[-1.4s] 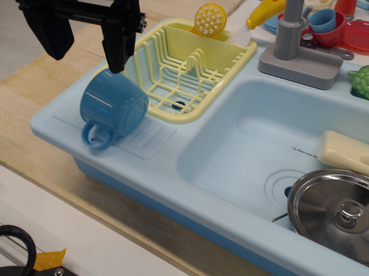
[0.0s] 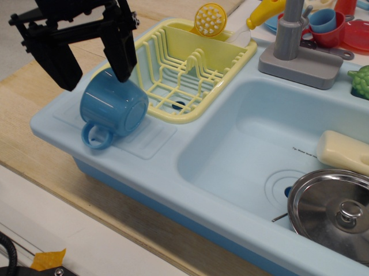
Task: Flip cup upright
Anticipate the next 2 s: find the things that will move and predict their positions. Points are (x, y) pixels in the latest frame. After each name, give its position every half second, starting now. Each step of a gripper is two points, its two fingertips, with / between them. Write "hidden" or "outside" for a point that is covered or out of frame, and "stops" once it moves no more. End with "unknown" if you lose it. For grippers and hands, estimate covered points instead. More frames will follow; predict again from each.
blue plastic cup: (112, 107) (96, 111) (81, 114) (84, 112) (91, 108)
black robot gripper: (70, 90)/(123, 81) (78, 97)/(121, 99) (99, 111)/(115, 112) (101, 110)/(116, 110) (101, 108)/(134, 112)

